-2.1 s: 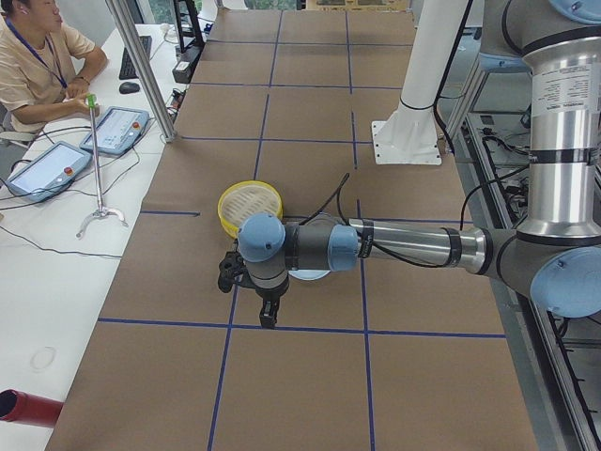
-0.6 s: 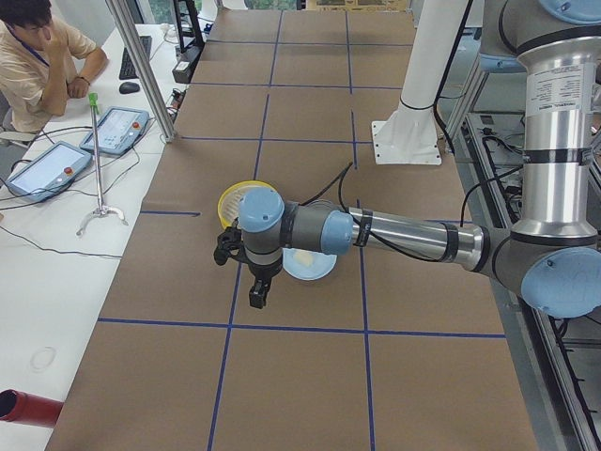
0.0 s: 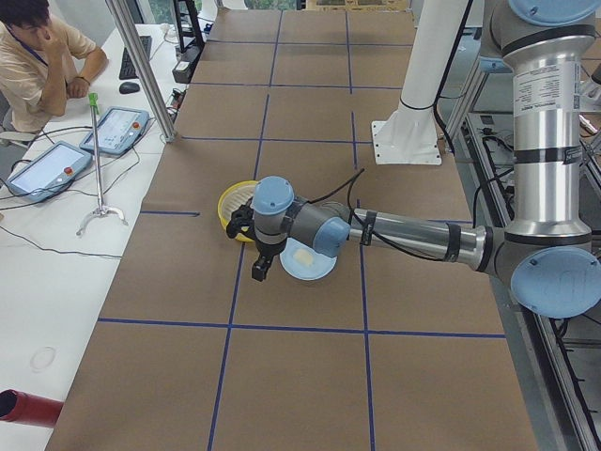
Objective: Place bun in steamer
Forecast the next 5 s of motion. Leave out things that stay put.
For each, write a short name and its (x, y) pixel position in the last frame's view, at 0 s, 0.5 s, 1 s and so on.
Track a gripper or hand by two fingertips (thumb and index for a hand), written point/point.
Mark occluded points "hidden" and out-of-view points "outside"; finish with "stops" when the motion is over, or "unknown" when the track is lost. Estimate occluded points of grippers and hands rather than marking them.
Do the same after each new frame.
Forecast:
pale bun: (303, 257) (303, 257) (303, 257) (303, 257) (303, 257) (302, 253) (299, 239) (289, 226) (274, 212) (259, 199) (254, 202)
human hand on the left: (42, 37)/(42, 27) (40, 36)/(40, 26) (38, 36)/(38, 25) (34, 35)/(37, 24) (34, 36)/(37, 26) (37, 37)/(39, 29) (43, 37)/(44, 32) (54, 48)/(57, 46) (69, 65)/(75, 66) (84, 82)/(92, 87) (90, 86)/(99, 93)
robot's left gripper: (268, 271)/(282, 246) (296, 259)/(306, 237) (301, 265)/(311, 244) (298, 267)/(306, 249) (298, 268)/(305, 252) (299, 264)/(303, 256) (298, 248)/(301, 241) (273, 223)/(276, 217) (251, 206)/(252, 199) stops

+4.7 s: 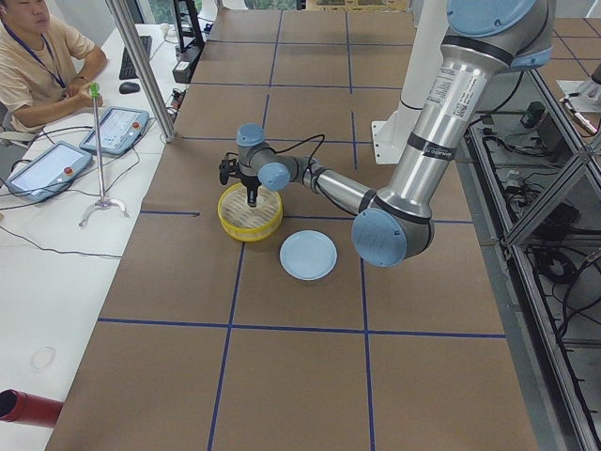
robot's left gripper: (253, 208)/(254, 201) (250, 210)/(251, 203) (250, 213)/(251, 205) (250, 214)/(251, 205) (249, 212)/(251, 193) (226, 221)/(235, 200) (236, 289)/(249, 261) (269, 323)/(279, 291) (276, 327)/(284, 293) (275, 317)/(283, 284) (275, 318)/(283, 285)

